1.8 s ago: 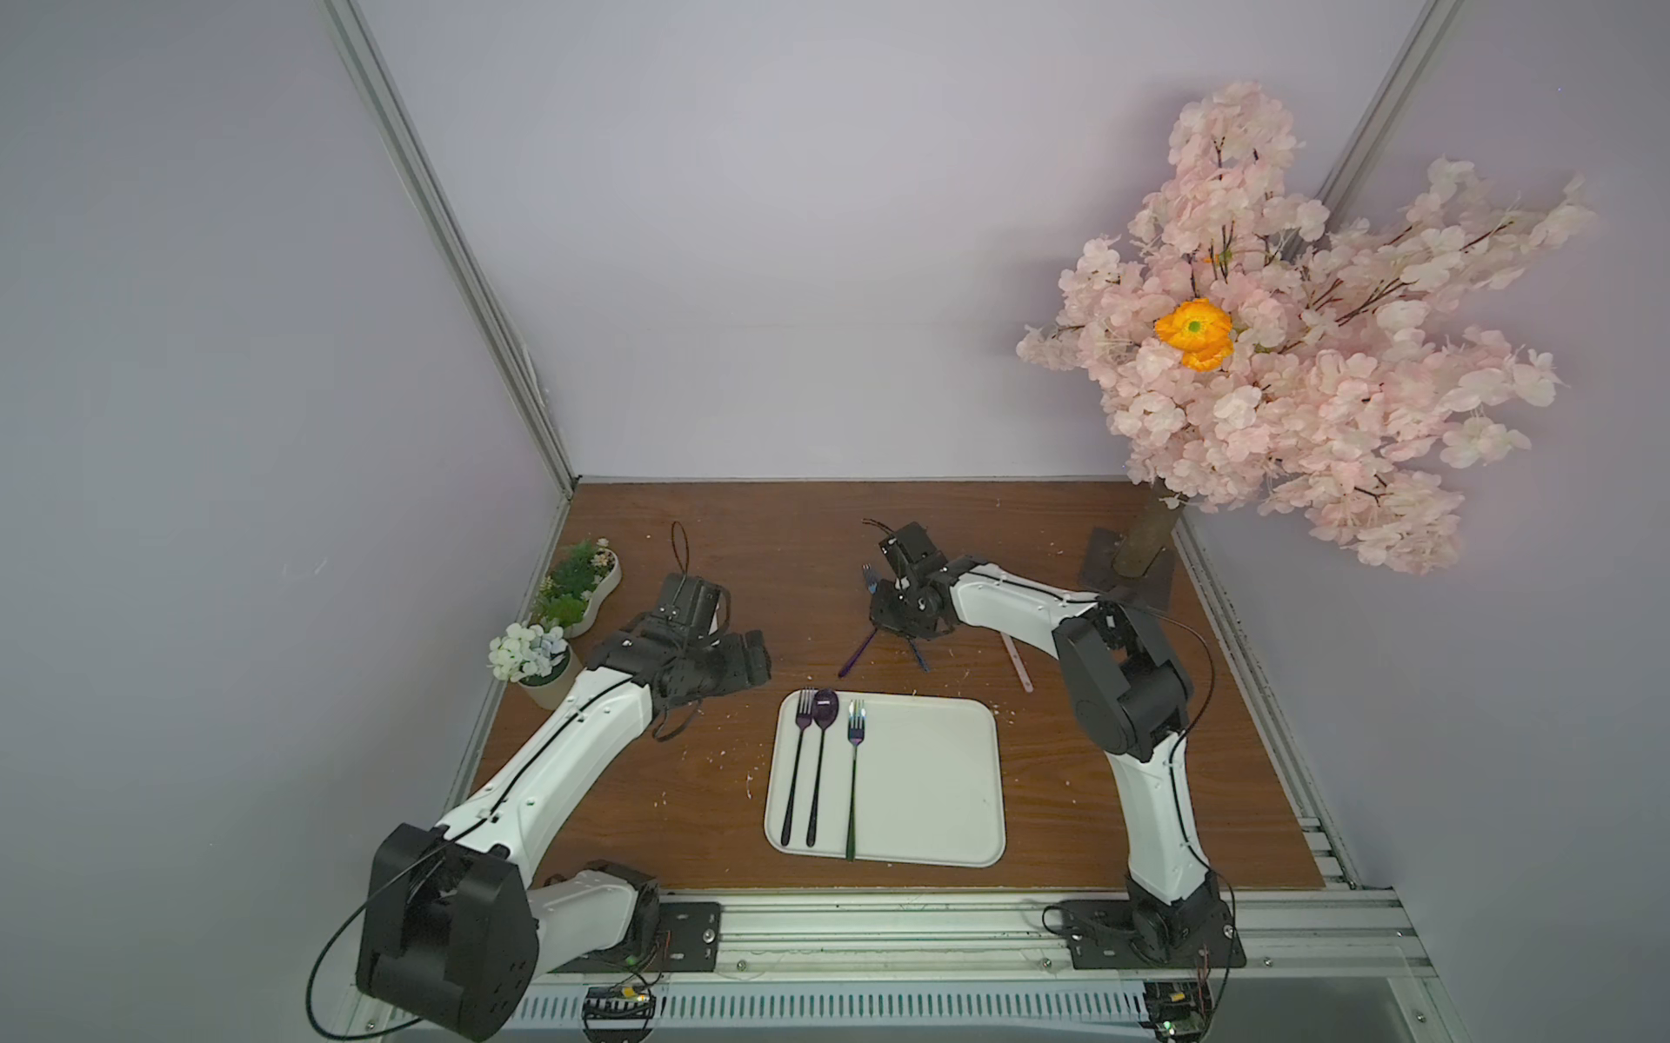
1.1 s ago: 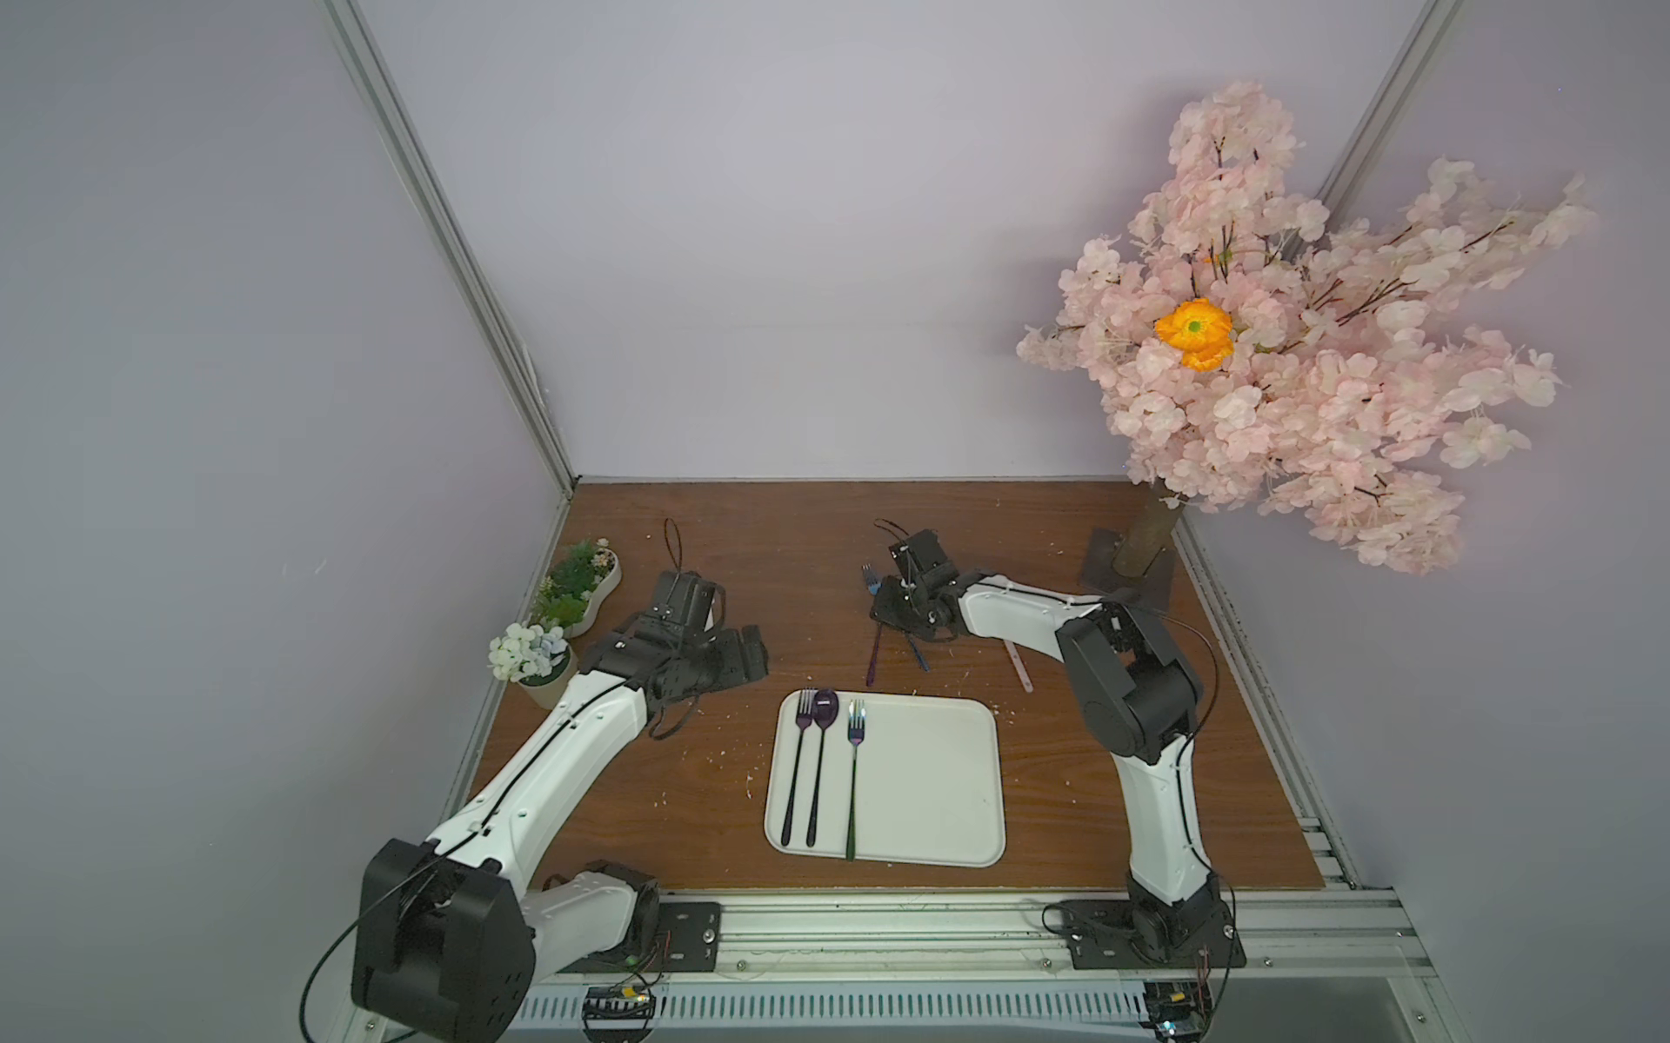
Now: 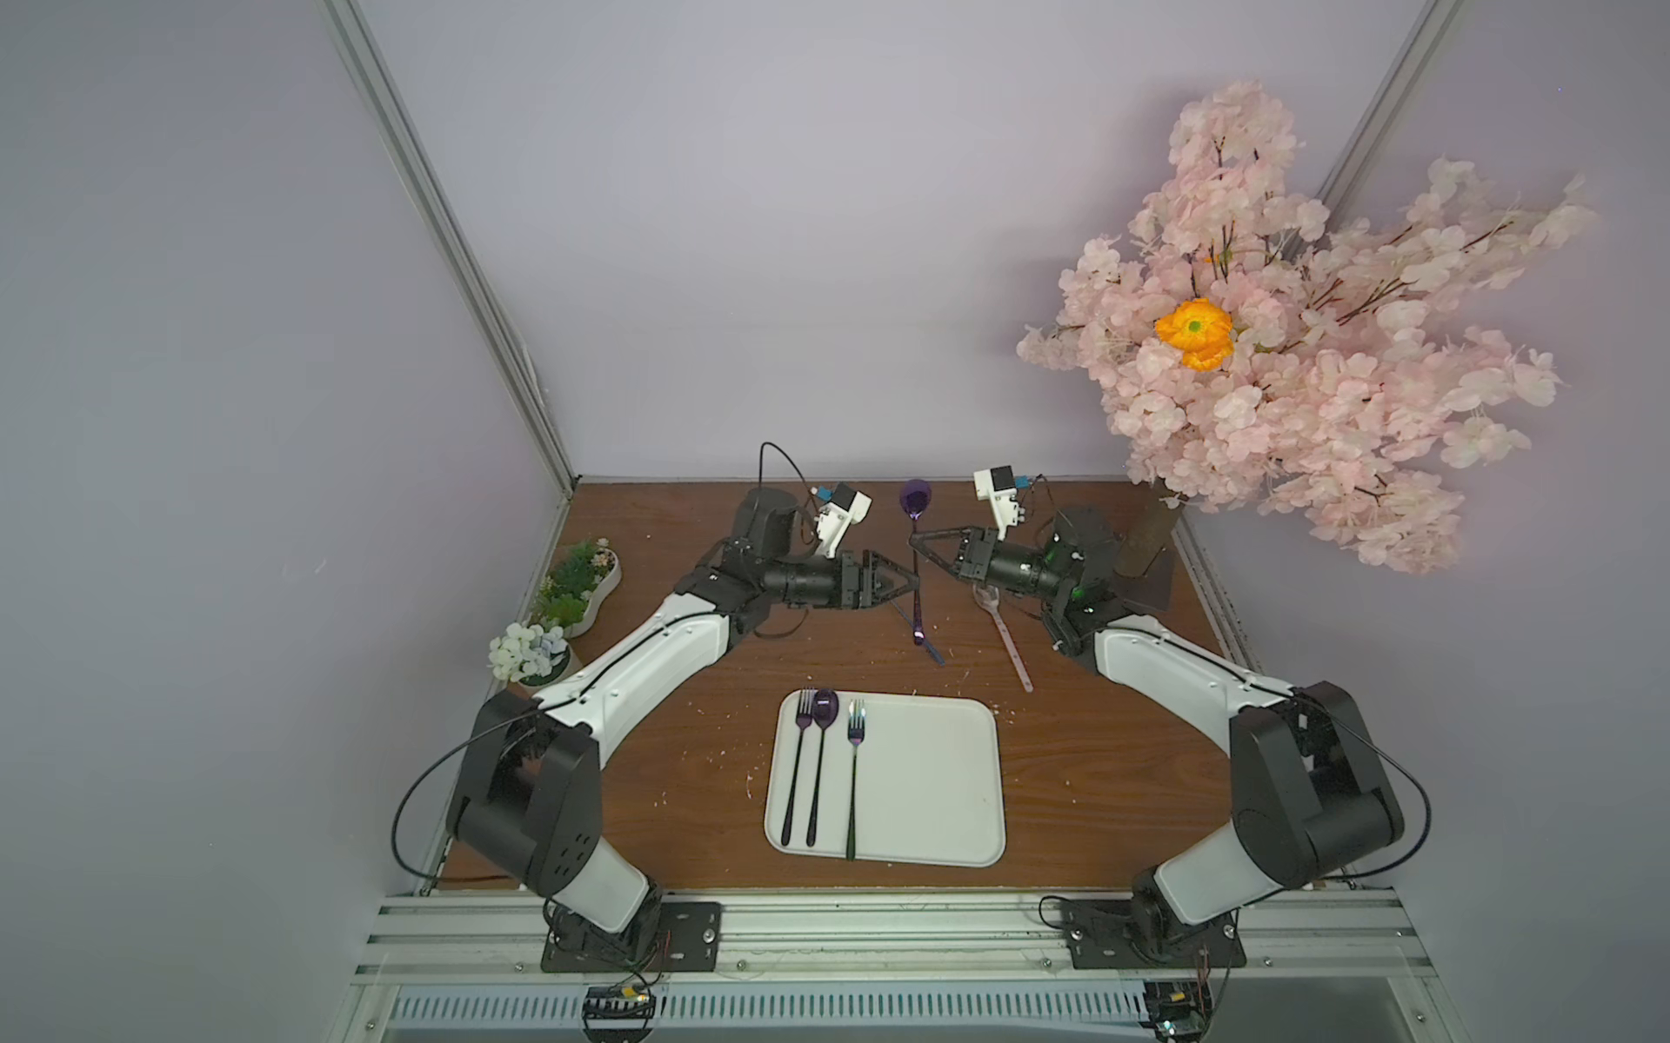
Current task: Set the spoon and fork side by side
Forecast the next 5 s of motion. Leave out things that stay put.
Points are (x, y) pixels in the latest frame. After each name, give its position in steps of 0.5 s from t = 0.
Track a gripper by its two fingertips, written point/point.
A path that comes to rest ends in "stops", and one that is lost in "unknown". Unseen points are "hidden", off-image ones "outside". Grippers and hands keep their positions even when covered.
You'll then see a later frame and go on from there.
purple spoon: (916, 548) (911, 548) (814, 571) (728, 596) (690, 628) (660, 654) (662, 654) (663, 654) (663, 654) (671, 654) (734, 644)
robot's left gripper: (891, 583)/(913, 582) (917, 575)/(923, 574) (883, 579)/(883, 579) (719, 615)/(719, 615) (661, 656)/(661, 655) (667, 655)/(667, 655) (670, 655)/(670, 655) (671, 655)/(671, 655) (671, 655)/(671, 655) (673, 655)/(673, 655) (752, 655)/(752, 655)
robot's right gripper: (911, 539)/(911, 539) (907, 538)/(907, 538) (903, 532)/(913, 543) (854, 704)/(880, 703) (843, 772)/(865, 768) (849, 780)/(862, 778) (855, 772)/(855, 772) (854, 766)/(854, 766) (848, 766)/(848, 766) (852, 757)/(862, 759) (878, 644)/(908, 646)

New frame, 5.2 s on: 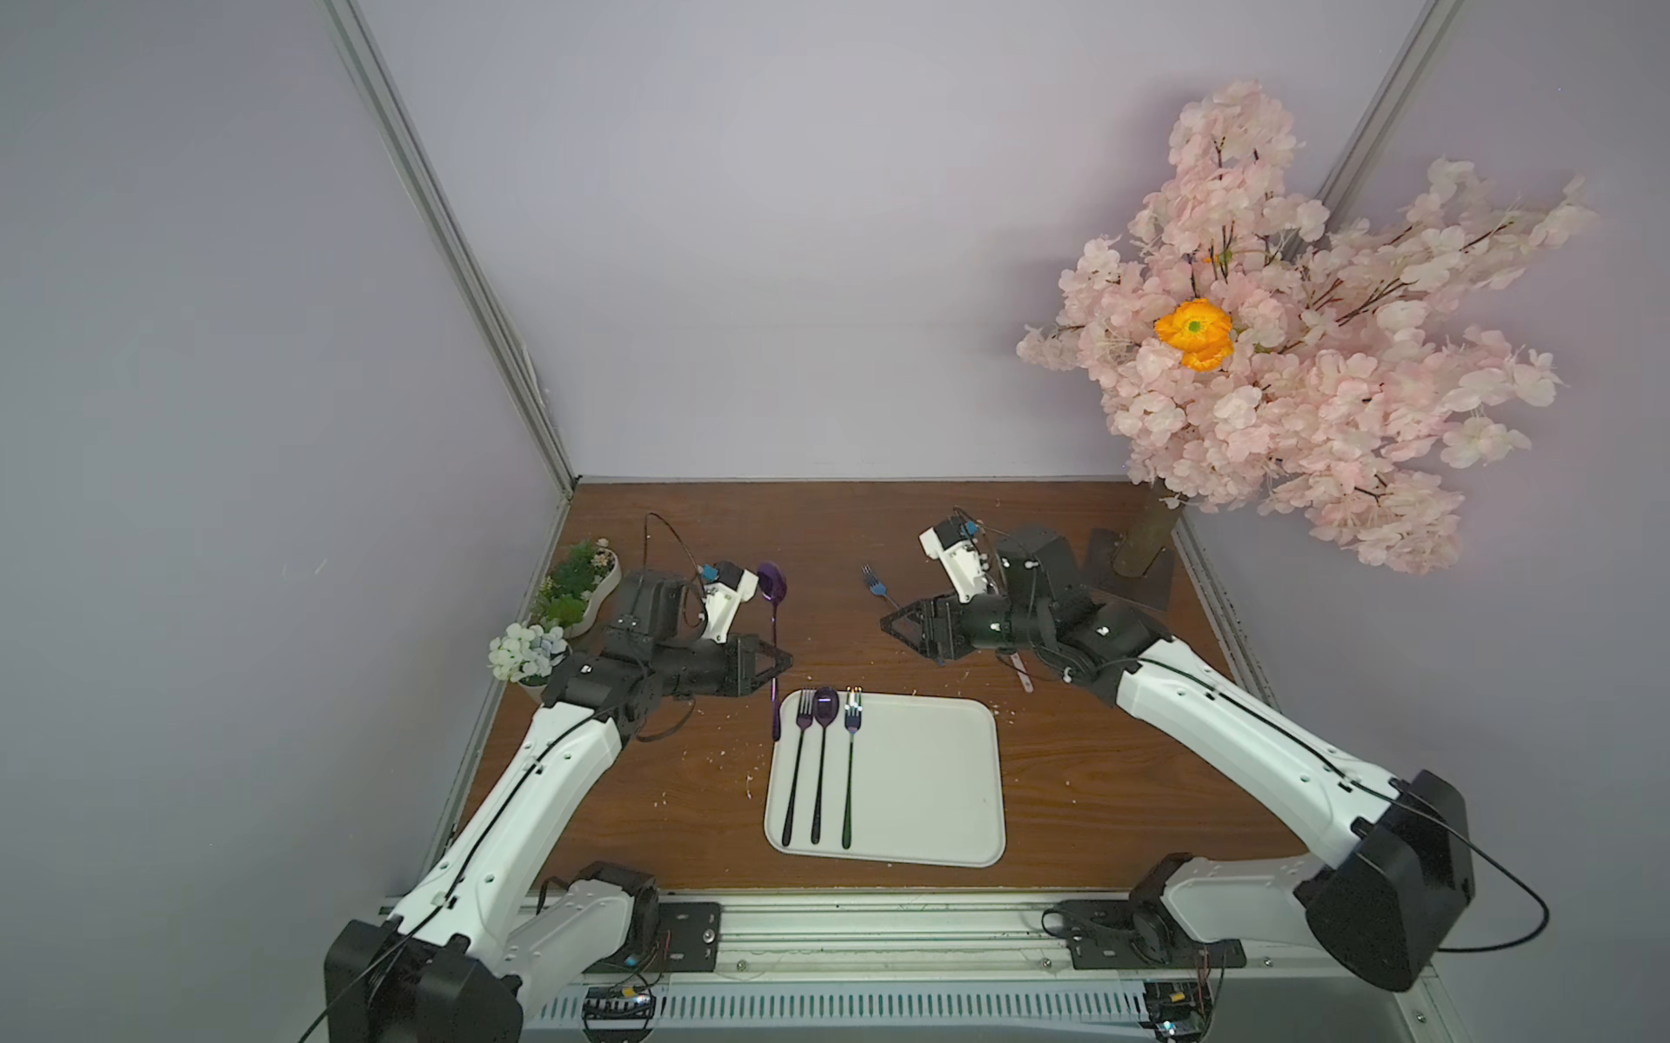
purple spoon: (772, 636) (819, 653) (848, 665) (863, 681) (872, 721) (881, 761) stops
robot's left gripper: (792, 661)/(792, 661) (843, 685)/(843, 685) (859, 682)/(859, 682) (874, 695)/(874, 696) (848, 676)/(901, 699) (764, 666)/(818, 662) (759, 674)/(812, 664) (756, 680)/(810, 670) (754, 682)/(808, 672) (745, 685)/(800, 674) (650, 690)/(719, 664)
robot's right gripper: (882, 625)/(906, 617) (856, 629)/(872, 626) (846, 646)/(858, 650) (864, 654)/(864, 654) (911, 652)/(911, 652) (895, 755)/(895, 755) (872, 748)/(872, 748) (870, 737)/(871, 737) (874, 743)/(879, 745) (878, 729)/(890, 734) (853, 754)/(872, 757)

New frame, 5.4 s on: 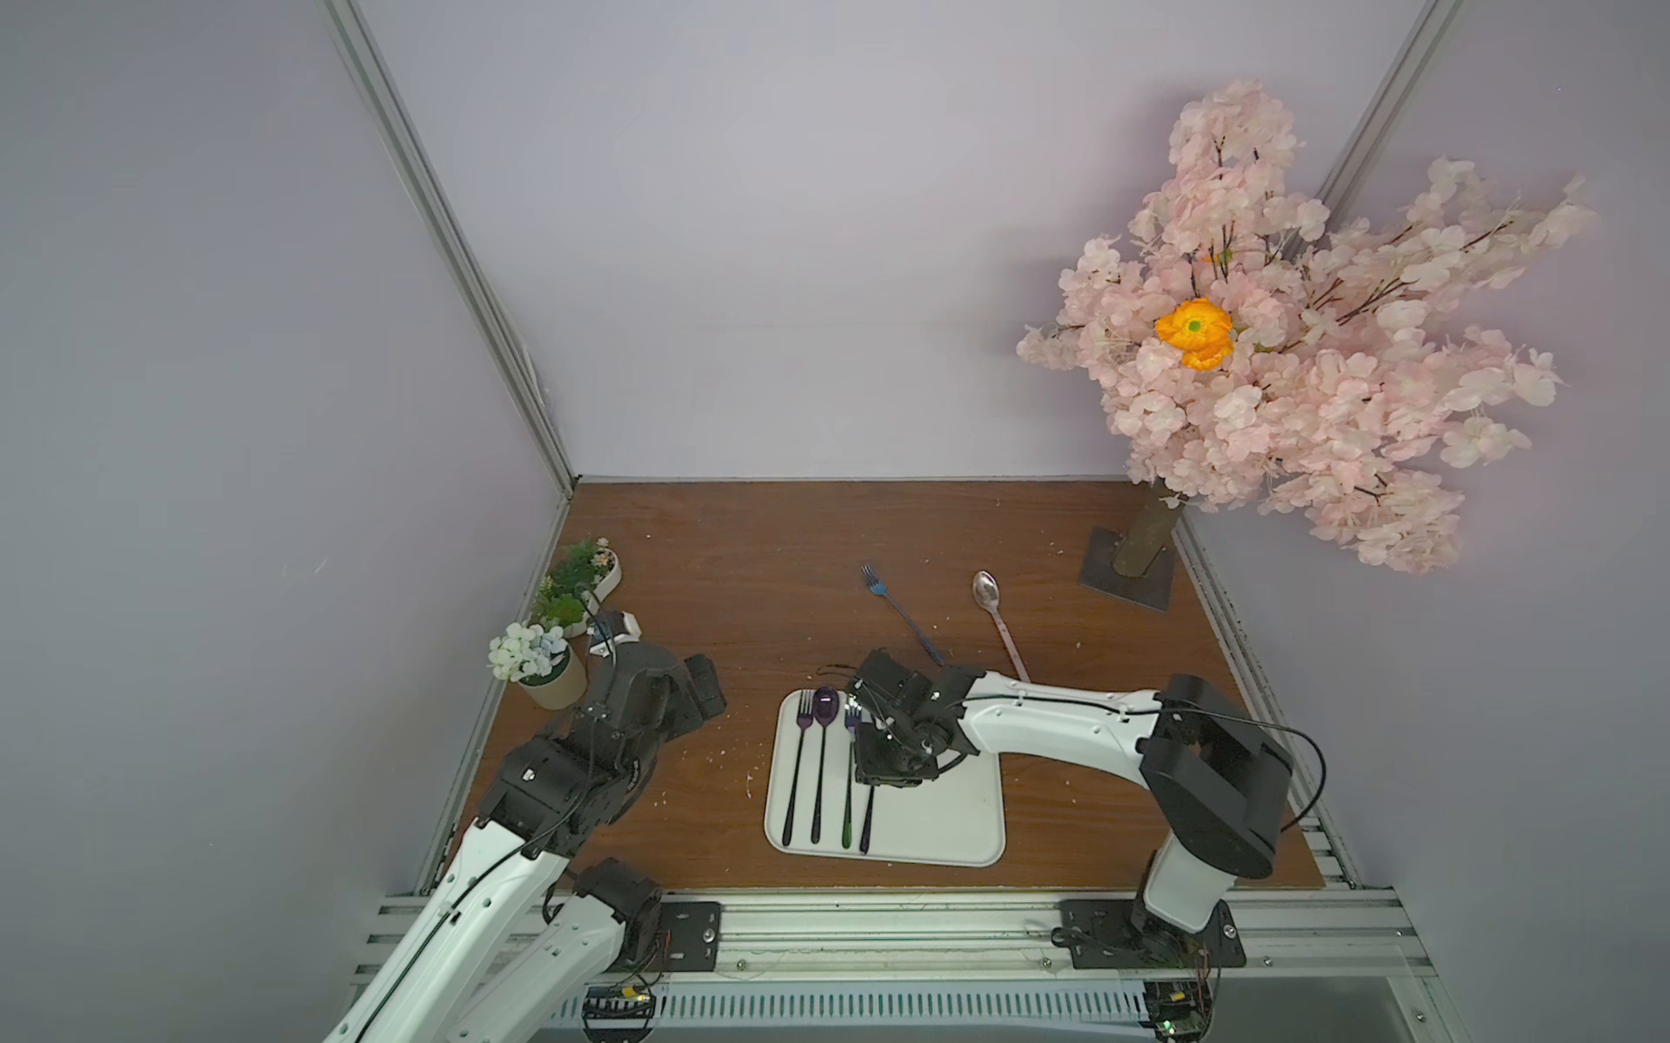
purple spoon: (872, 764) (872, 764) (873, 764) (885, 758) (899, 741) (895, 741) (890, 758) (880, 767) stops
robot's left gripper: (642, 697)/(710, 667) (641, 703)/(709, 674) (640, 705)/(707, 676) (647, 706)/(715, 679) (734, 688)/(788, 673) (777, 688)/(815, 677) (756, 696)/(796, 684) (749, 697)/(790, 684) stops
robot's right gripper: (858, 780)/(877, 782) (864, 795)/(884, 796) (866, 797)/(878, 798) (878, 795)/(878, 795) (891, 781)/(891, 781) (884, 769)/(884, 769) (897, 798)/(897, 798) (880, 788)/(891, 789) (864, 777)/(877, 778) (866, 773)/(880, 773) (867, 763)/(873, 763)

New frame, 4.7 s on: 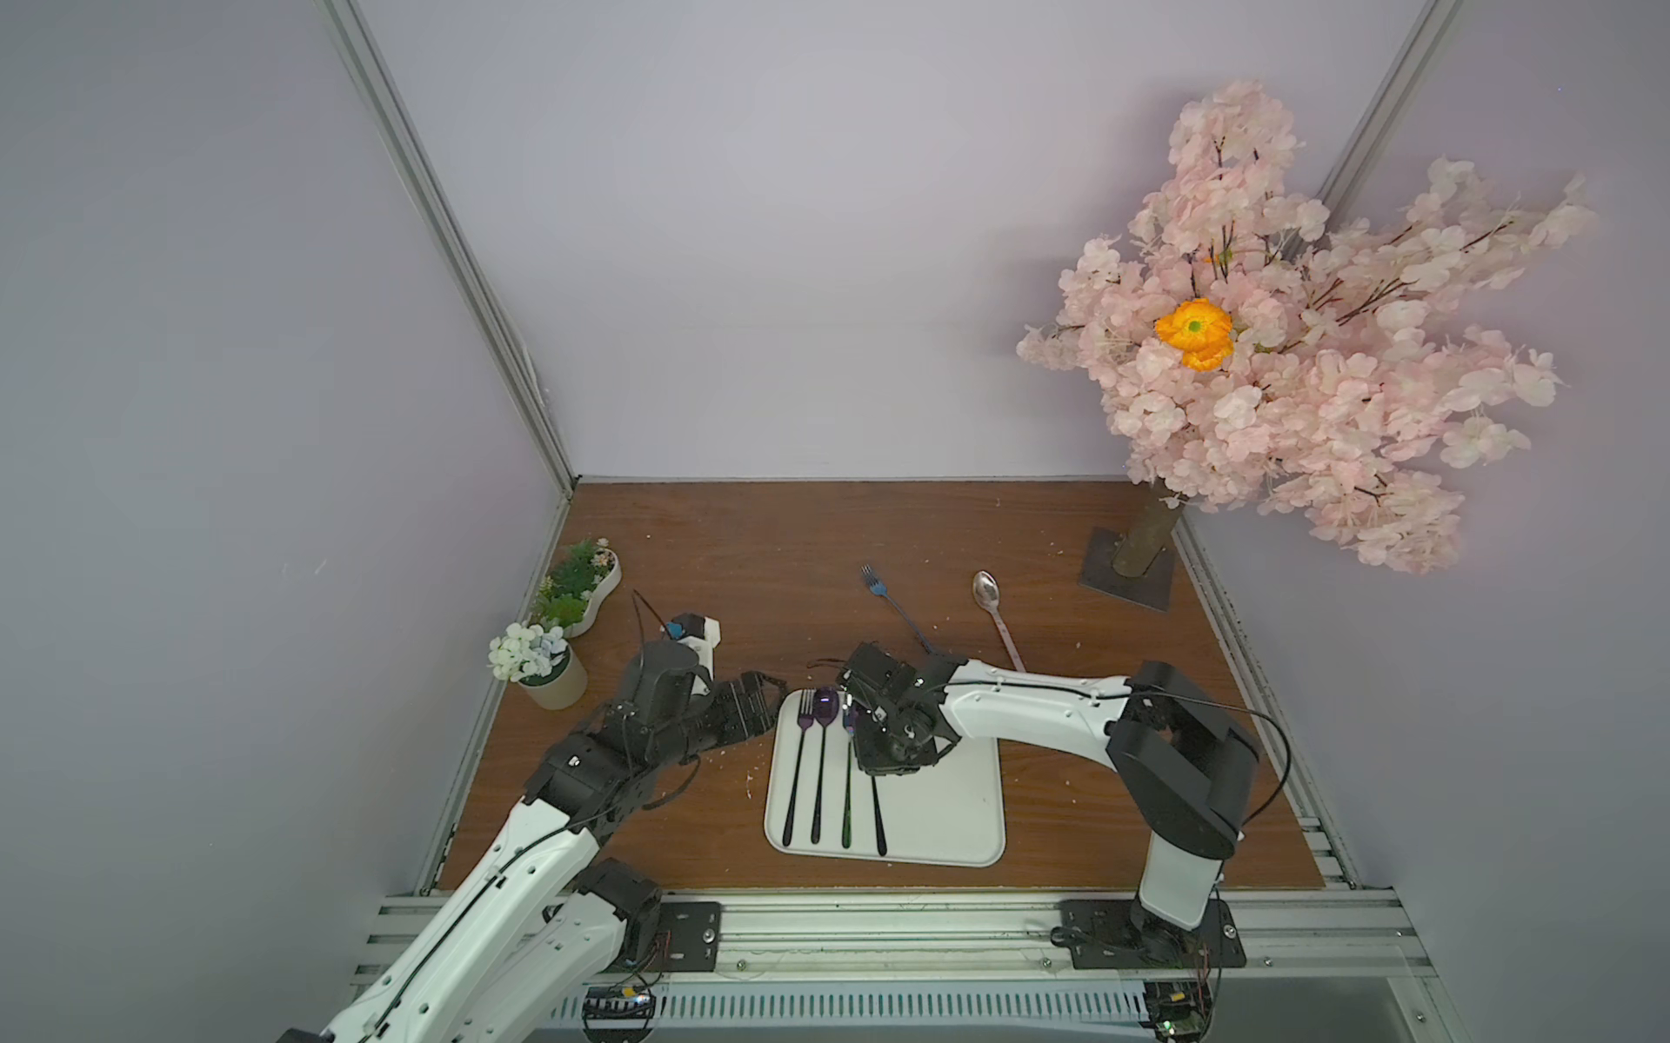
blue fork: (900, 613) (900, 613) (900, 613) (900, 613) (900, 613) (900, 613) (900, 613) (900, 613) (904, 609) (920, 617) (915, 719)
robot's left gripper: (744, 700)/(786, 688) (740, 702)/(782, 690) (738, 701)/(781, 689) (737, 701)/(780, 689) (733, 701)/(781, 687) (737, 641)/(798, 625) (732, 634)/(793, 617) (730, 631)/(791, 614) (722, 630)/(784, 612) (719, 634)/(782, 617) (719, 650)/(781, 635)
robot's right gripper: (868, 768)/(880, 768) (865, 760)/(868, 760) (867, 758)/(869, 758) (873, 758)/(874, 758) (872, 748)/(895, 753) (882, 601)/(913, 595) (883, 602)/(907, 590) (890, 605)/(897, 601) (898, 603)/(898, 603) (921, 586)/(921, 586) (913, 725)/(914, 725)

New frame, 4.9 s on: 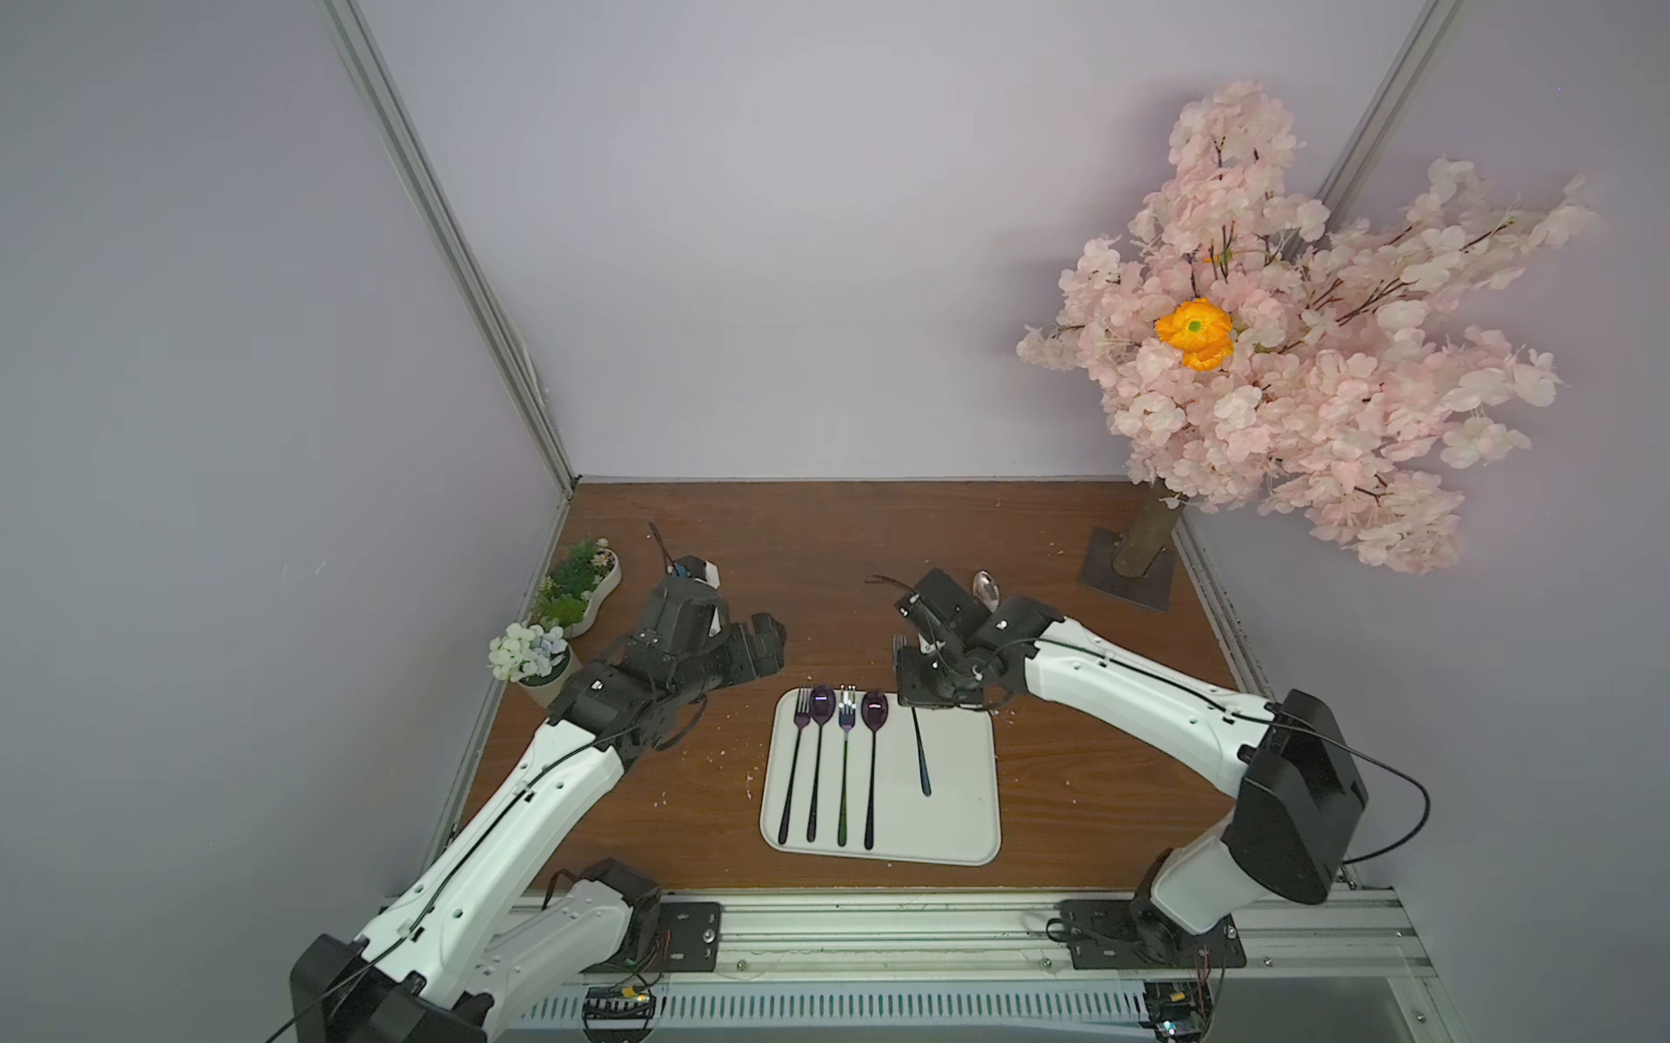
blue fork: (913, 707) (921, 767) stops
silver spoon with pink handle: (1002, 626) (1002, 626) (1002, 626) (1002, 626) (1002, 626) (1002, 626) (1002, 626) (1002, 626) (983, 677) (964, 728) (949, 760)
robot's right gripper: (910, 694)/(910, 694) (918, 755)/(918, 755) (912, 759)/(912, 759) (910, 753)/(910, 753) (898, 738)/(920, 744) (961, 610)/(998, 614) (994, 628)/(1016, 624) (999, 626)/(1002, 626) (992, 623)/(995, 623) (955, 752)/(958, 753) (944, 760)/(948, 761)

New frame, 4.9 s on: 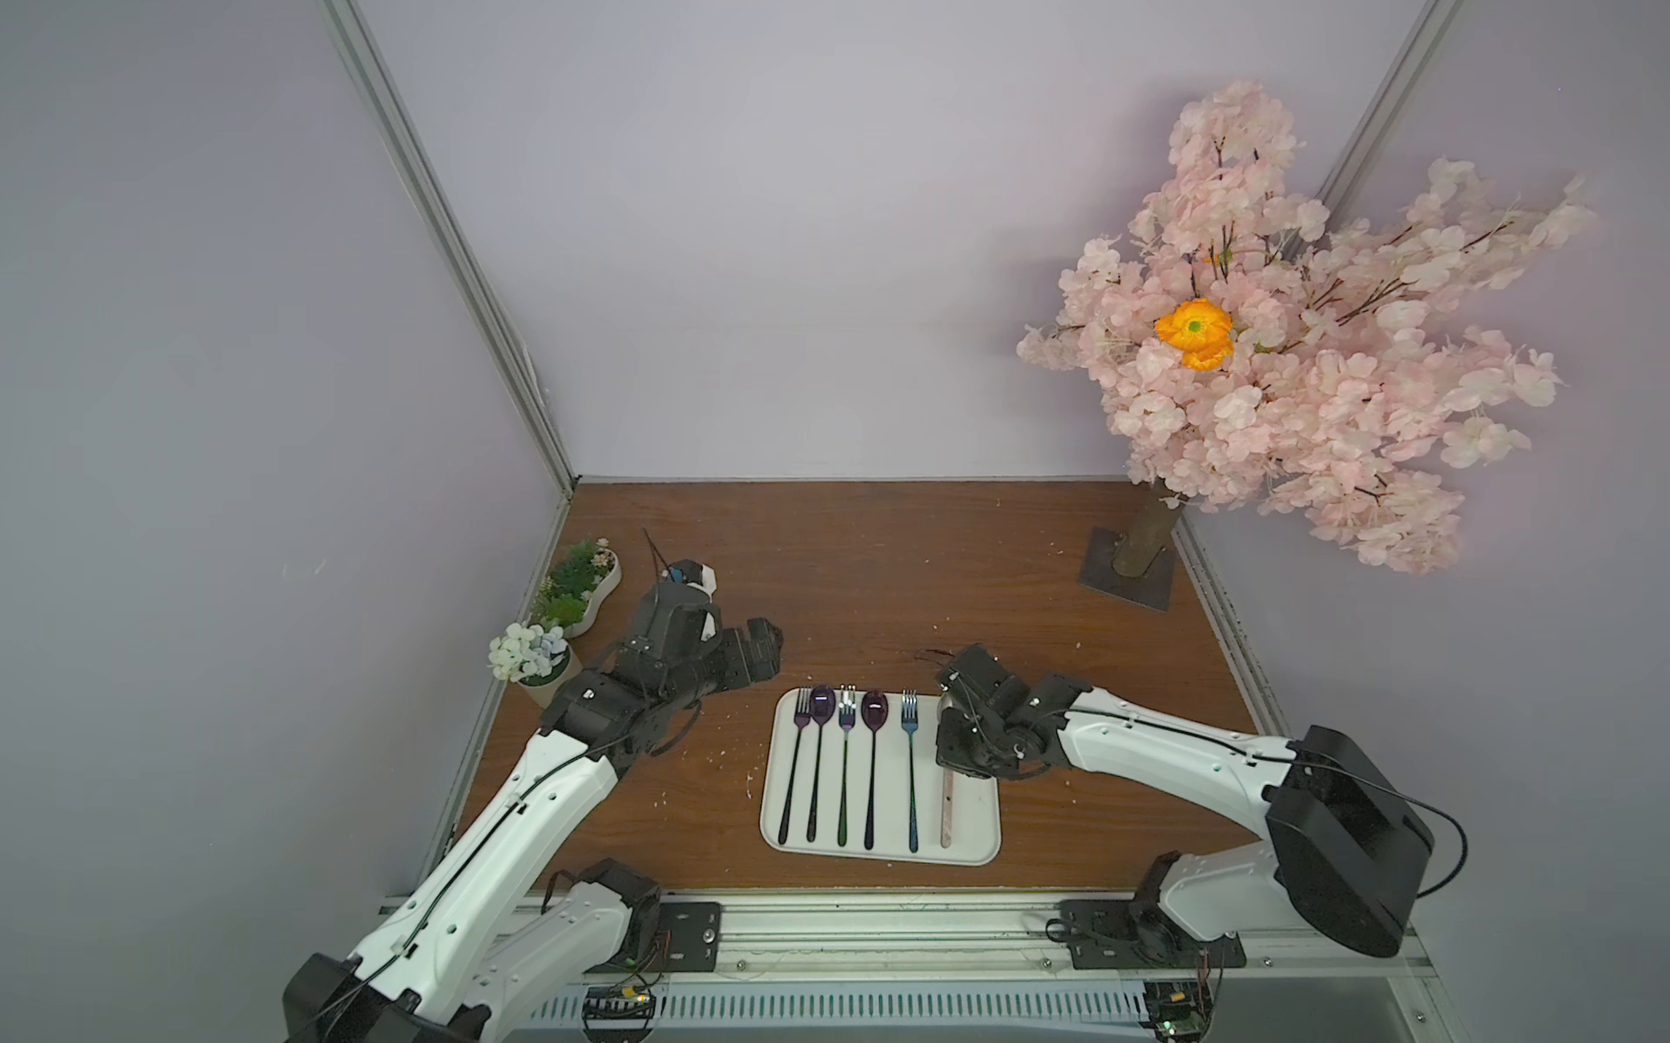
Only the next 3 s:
robot's left gripper: (718, 650)/(780, 636) (716, 654)/(778, 641) (715, 661)/(777, 647) (711, 653)/(774, 640) (621, 585)/(688, 565) (631, 632)/(695, 622) (640, 628)/(703, 624)
robot's right gripper: (945, 759)/(949, 760) (940, 764)/(944, 765) (932, 761)/(947, 765) (914, 711)/(958, 720) (997, 599)/(1057, 585) (1037, 590)/(1097, 578) (1050, 607)/(1112, 600)

